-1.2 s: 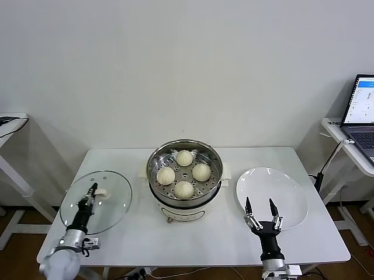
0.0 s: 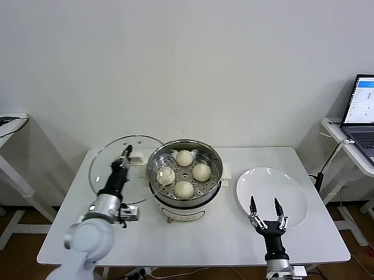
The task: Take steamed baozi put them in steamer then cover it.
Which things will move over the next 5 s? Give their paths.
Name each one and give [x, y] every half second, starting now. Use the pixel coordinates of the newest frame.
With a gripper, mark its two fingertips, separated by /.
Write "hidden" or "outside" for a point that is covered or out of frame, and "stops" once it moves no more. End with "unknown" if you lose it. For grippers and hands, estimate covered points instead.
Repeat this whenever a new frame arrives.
glass lid with white handle: [129, 170] [157, 167] [185, 165] [186, 166] [185, 168] stops
robot's left gripper: [127, 146]/[128, 148] [164, 142]/[165, 145] [185, 140]/[185, 143] [188, 141]/[188, 144] [186, 145]/[186, 147] [185, 147]/[185, 149] [185, 148]/[185, 151] [183, 146]/[184, 157] [166, 149]/[172, 166] [110, 158]/[137, 171] [85, 173]/[115, 178]
robot's right gripper: [278, 200]/[255, 198] [280, 203]/[256, 200] [280, 205]/[256, 202] [280, 205]/[256, 202] [280, 204]/[256, 202] [279, 204]/[255, 202] [278, 204]/[254, 202] [278, 204]/[254, 202] [279, 203]/[255, 201] [280, 194]/[255, 193] [277, 190]/[252, 189]

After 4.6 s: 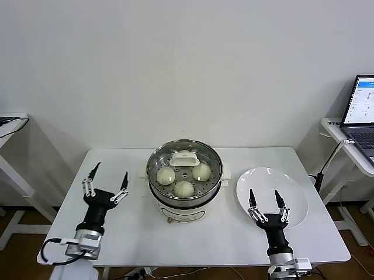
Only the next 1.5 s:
robot's left gripper: [102, 162]/[129, 172] [85, 176]/[114, 180] [84, 183]/[113, 186] [84, 185]/[113, 188]

